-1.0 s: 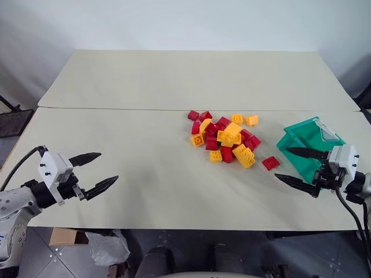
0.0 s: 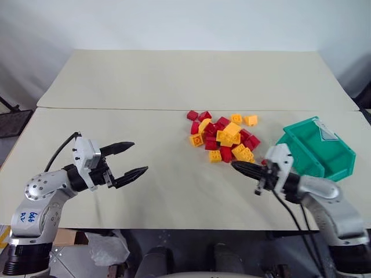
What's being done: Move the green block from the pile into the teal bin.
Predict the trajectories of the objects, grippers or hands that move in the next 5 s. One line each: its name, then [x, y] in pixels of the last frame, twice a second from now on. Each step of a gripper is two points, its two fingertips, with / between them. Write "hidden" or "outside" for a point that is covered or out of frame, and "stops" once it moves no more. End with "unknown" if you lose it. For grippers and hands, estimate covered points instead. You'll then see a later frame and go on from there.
green block: hidden hidden [215, 136] [198, 158] [199, 158] [199, 158] [201, 159] [202, 157] [206, 159] [202, 158] [208, 148]
square yellow block: [215, 156] [210, 156] [206, 155] [205, 167] [206, 167] [206, 167] [208, 168] [212, 168] stops
square yellow block: [197, 140] [192, 140] [188, 140] [181, 141] [183, 141] [183, 141] [185, 141] [181, 139] stops
square yellow block: [251, 120] [247, 119] [271, 114] [274, 111] [275, 112] [277, 112] [279, 113] [279, 112] [281, 114] [275, 112] [279, 113]
small red block: [211, 144] [206, 143] [203, 142] [183, 156] [184, 156] stops
long red block: [226, 153] [221, 152] [217, 151] [214, 154] [215, 154] [216, 154] stops
long yellow block: [243, 156] hidden [239, 152] [248, 149] [248, 150] [249, 150] hidden [251, 152] [252, 151] [248, 150] [251, 151]
left gripper: [135, 143]/[148, 167] [131, 144]/[146, 164] [130, 142]/[147, 163] [127, 147]/[144, 166] [123, 146]/[139, 166] [116, 150]/[133, 170] [121, 153]/[138, 173] [122, 155]/[139, 175] [164, 133]/[177, 160] [155, 145]/[168, 169] [151, 147]/[163, 171]
right gripper: [232, 162]/[231, 164] [207, 129]/[207, 132] [224, 123]/[223, 130] [199, 142]/[199, 145] [267, 140]/[260, 150] [250, 142]/[241, 168] [202, 144]/[197, 168] [199, 148]/[195, 164] [270, 104]/[260, 114] [250, 129]/[239, 148] [231, 128]/[224, 150]

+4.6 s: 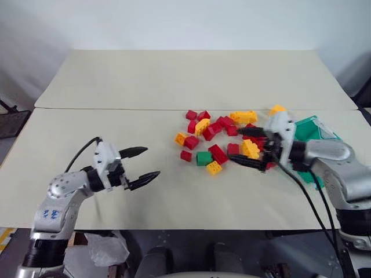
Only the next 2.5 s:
green block: [204, 158] [209, 146] [215, 134] [283, 120] [336, 139] [336, 152]
left gripper: [148, 148]/[161, 172] [152, 146]/[164, 171] [155, 144]/[167, 170] [167, 141]/[178, 168] [165, 141]/[175, 167] [152, 144]/[163, 169]
right gripper: [237, 130]/[228, 157] [229, 127]/[223, 148] [222, 124]/[217, 139] [287, 114]/[277, 125] [331, 117]/[314, 130] [315, 104]/[294, 125]

